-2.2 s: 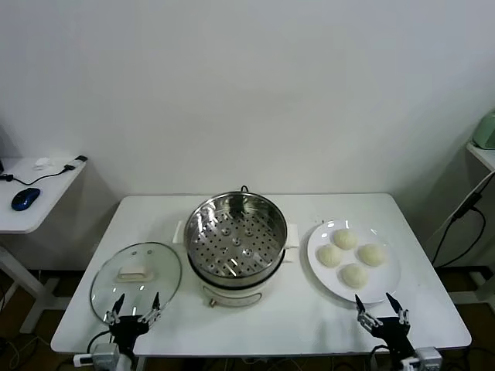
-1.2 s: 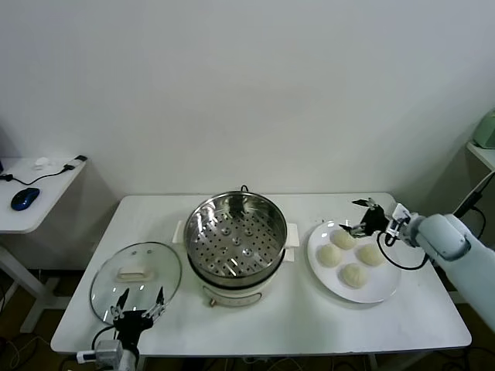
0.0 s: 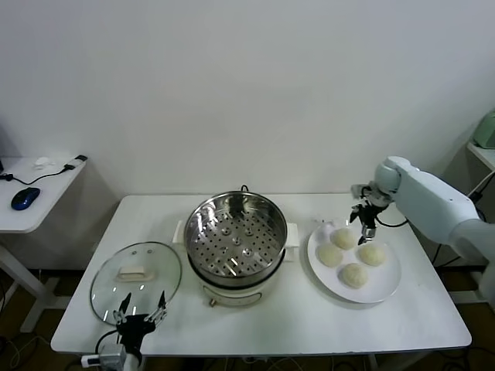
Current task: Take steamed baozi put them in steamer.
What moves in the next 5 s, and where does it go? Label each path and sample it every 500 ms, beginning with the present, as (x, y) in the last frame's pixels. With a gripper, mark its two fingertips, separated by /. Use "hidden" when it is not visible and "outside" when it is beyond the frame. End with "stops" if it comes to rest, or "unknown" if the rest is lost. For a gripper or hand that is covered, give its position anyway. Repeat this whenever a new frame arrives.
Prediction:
white baozi: (345, 239) (345, 239) (344, 238) (330, 208) (279, 192) (246, 208) (238, 218) stops
robot's right gripper: (350, 225)/(357, 247) (344, 227)/(350, 249) (346, 232)/(349, 247) (328, 193)/(334, 209) (252, 184)/(269, 196) (236, 211)/(255, 217) (227, 214)/(249, 220) (228, 205)/(255, 213) (301, 183)/(322, 203) (338, 228)/(347, 253) (337, 242)/(342, 267)

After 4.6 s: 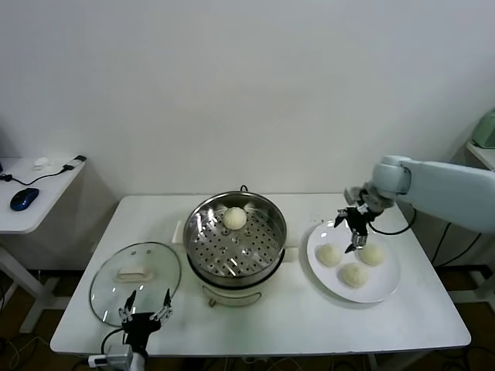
white baozi: (329, 255) (329, 250) (329, 246) (329, 241) (278, 203) (228, 214) (213, 231) (211, 235) stops
robot's right gripper: (339, 232)/(347, 258) (336, 243)/(340, 268) (331, 246)/(333, 266) (328, 224)/(330, 242) (267, 182)/(268, 203) (223, 213)/(223, 234) (213, 228)/(212, 250) (228, 207)/(231, 234) (328, 212)/(335, 239) (362, 250)/(367, 278) (358, 264)/(362, 290)

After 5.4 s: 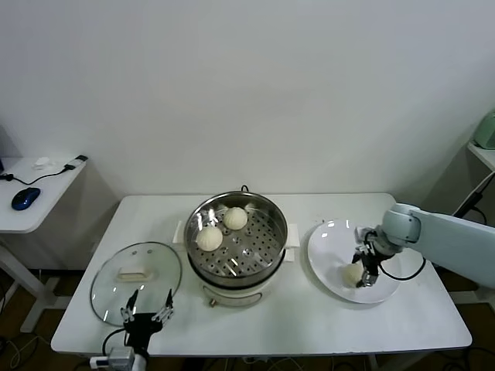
white baozi: (355, 274) (348, 255) (306, 211) (250, 230) (237, 251) (230, 264) stops
white baozi: hidden hidden (372, 254) (372, 254) (372, 254) (372, 254) (372, 254) (372, 254) (372, 254) (371, 250) (370, 244)
robot's right gripper: (355, 266)/(359, 288) (350, 242)/(354, 263) (284, 190)/(299, 210) (236, 234)/(261, 243) (223, 261)/(248, 266) (224, 250)/(255, 257) (302, 190)/(328, 211) (374, 218)/(387, 244) (378, 236)/(386, 261) (375, 243)/(381, 267) (372, 243)/(376, 263)

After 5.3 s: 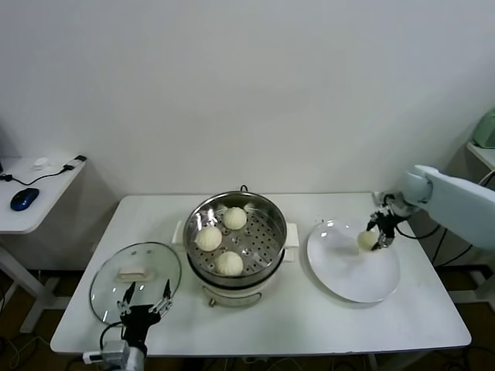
white baozi: (369, 240) (318, 203) (266, 211) (257, 234) (256, 241) stops
robot's left gripper: (133, 284)/(166, 281) (134, 279)/(168, 276) (134, 278)/(167, 276) (135, 279)/(168, 277) (134, 279)/(167, 276) (136, 277)/(169, 275) (133, 270)/(166, 271) (124, 269)/(158, 271) (107, 264)/(140, 273) (110, 271)/(126, 285) (119, 263)/(129, 277)
robot's right gripper: (368, 228)/(373, 247) (313, 182)/(318, 203) (263, 204)/(267, 226) (261, 226)/(265, 248) (257, 222)/(262, 250) (259, 162)/(253, 190) (343, 144)/(322, 161) (391, 209)/(365, 216) (388, 263)/(361, 265) (386, 272)/(358, 272) (387, 276)/(358, 275)

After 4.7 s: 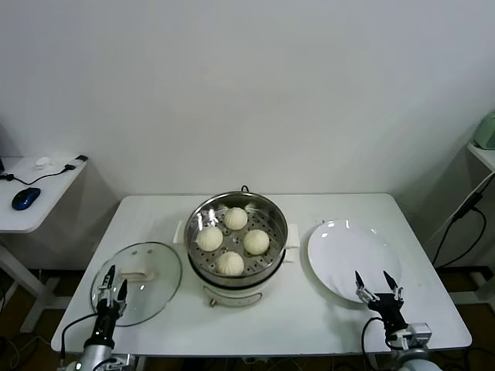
glass lid with white handle: (136, 284) (136, 284) (136, 284) (135, 283) (123, 274) (119, 244) (159, 230) (196, 231) (217, 234) (237, 237) (237, 237)
robot's left gripper: (112, 269)/(125, 282) (121, 261)/(130, 276) (125, 259)/(132, 271) (127, 265)/(129, 268) (117, 259)/(118, 260) (92, 226)/(94, 228) (138, 203)/(139, 205) (198, 205)/(199, 207) (228, 208)/(229, 210) (233, 211)/(234, 213) (231, 213)/(231, 215)

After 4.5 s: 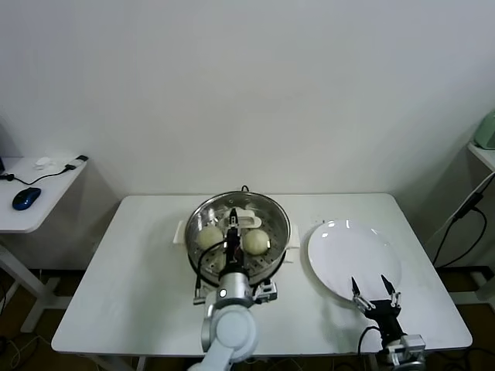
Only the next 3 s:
robot's left gripper: (233, 211)/(234, 213) (231, 213)/(231, 215) (231, 210)/(234, 223) (215, 201)/(230, 222) (149, 214)/(183, 226) (126, 253)/(158, 255) (117, 266)/(149, 265)

